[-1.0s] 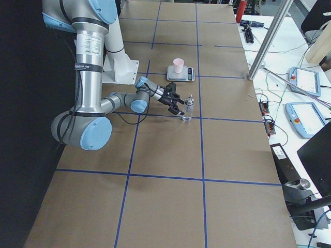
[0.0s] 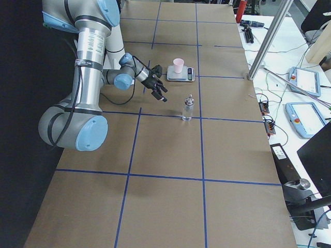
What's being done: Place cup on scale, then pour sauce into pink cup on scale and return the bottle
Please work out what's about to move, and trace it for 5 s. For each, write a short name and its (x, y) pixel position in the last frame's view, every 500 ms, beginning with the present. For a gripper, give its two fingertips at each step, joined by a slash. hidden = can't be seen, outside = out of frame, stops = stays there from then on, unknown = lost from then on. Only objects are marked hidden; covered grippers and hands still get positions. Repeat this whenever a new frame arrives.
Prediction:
robot's right gripper: (166, 91)/(166, 100) (167, 87)/(167, 96) (180, 89)/(182, 99) (188, 113)/(194, 127) (186, 130)/(193, 145) (181, 139)/(187, 155) (174, 147)/(178, 164) (173, 151)/(175, 169) (176, 150)/(177, 168) stops

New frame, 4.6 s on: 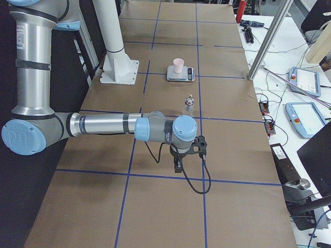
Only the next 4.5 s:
robot's right gripper: (176, 150)/(176, 168) (176, 150)/(177, 168) (177, 150)/(178, 168) (178, 150)/(180, 168) (182, 148)/(185, 166) (183, 148)/(186, 166) (183, 148)/(185, 166) (185, 149)/(184, 168) (185, 154)/(185, 173) (185, 157)/(185, 175)

